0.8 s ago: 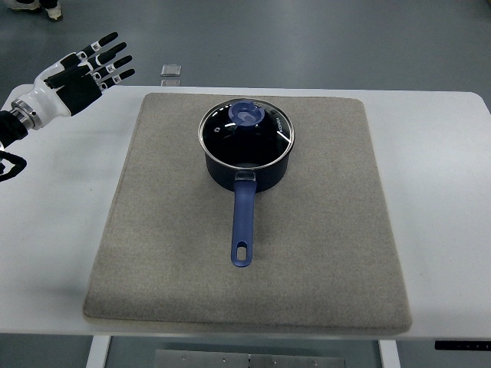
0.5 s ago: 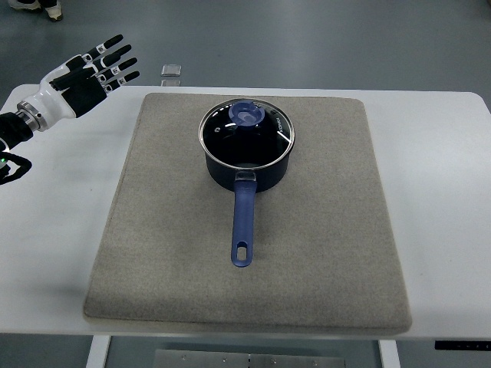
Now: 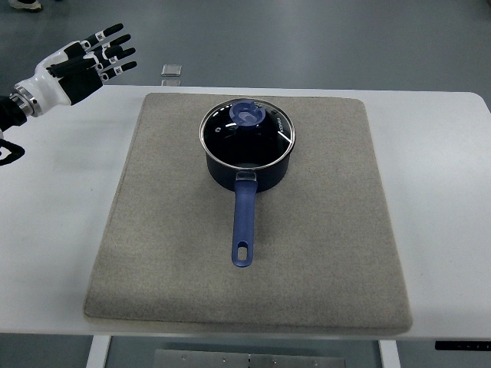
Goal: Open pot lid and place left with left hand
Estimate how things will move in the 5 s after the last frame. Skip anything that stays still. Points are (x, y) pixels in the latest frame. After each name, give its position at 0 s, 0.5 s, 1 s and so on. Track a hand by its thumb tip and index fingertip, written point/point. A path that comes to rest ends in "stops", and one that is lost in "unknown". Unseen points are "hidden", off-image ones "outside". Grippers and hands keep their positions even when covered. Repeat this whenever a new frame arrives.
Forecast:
glass pot lid with blue knob: (246, 133) (246, 133) (246, 133) (246, 133) (246, 133) (246, 133) (246, 132) (244, 129) (243, 127) (225, 112) (197, 92)
black and white robot hand: (121, 50)/(122, 25) (145, 65)/(154, 6) (164, 99)/(199, 36) (207, 126)/(253, 78) (226, 136)/(273, 99) (230, 136)/(273, 107) (234, 135)/(272, 112) (234, 131)/(269, 108) (234, 127)/(266, 104) (219, 112)/(246, 92) (193, 92)/(217, 75)

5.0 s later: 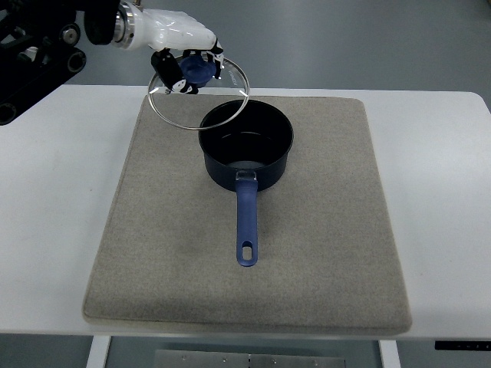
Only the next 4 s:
glass pot lid with blue knob: (199, 91) (129, 110) (132, 145) (148, 148) (158, 150) stops
black and white robot hand: (195, 91)/(219, 75) (127, 108)/(147, 92) (130, 144)/(147, 128) (143, 146)/(168, 120) (148, 138)/(174, 94) (142, 104)/(152, 46) (127, 66)/(119, 25) (107, 45)/(103, 24) (97, 32)/(101, 18)

